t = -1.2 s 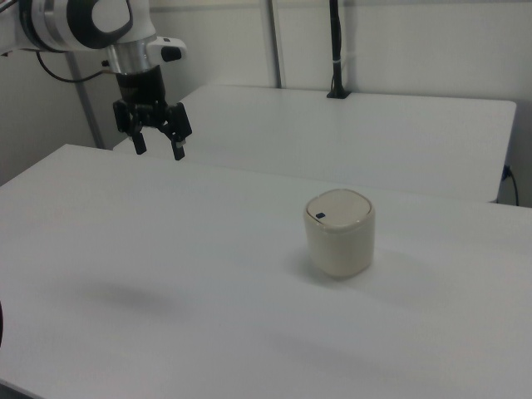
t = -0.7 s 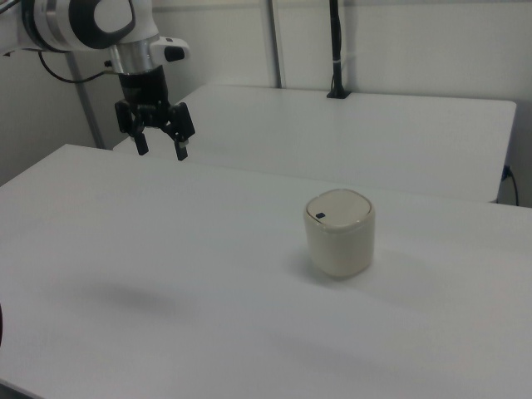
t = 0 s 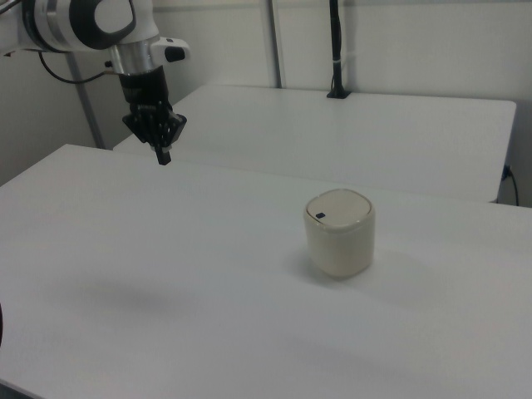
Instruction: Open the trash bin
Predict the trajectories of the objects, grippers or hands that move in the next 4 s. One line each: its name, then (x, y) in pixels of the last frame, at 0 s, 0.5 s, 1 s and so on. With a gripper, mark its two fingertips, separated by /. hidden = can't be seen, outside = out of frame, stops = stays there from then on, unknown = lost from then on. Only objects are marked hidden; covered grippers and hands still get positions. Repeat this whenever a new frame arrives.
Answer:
cream trash bin lid: (339, 207) (339, 207) (339, 207) (339, 207) (340, 206) (341, 203) (345, 195) (350, 187) (355, 178)
gripper: (167, 164)/(165, 164) (186, 165)/(186, 165) (265, 179)/(265, 179) (313, 199)/(312, 199) (325, 213)/(325, 212) (327, 208)/(327, 208) (260, 167)/(260, 167) (201, 155)/(201, 155) (194, 160)/(178, 158)

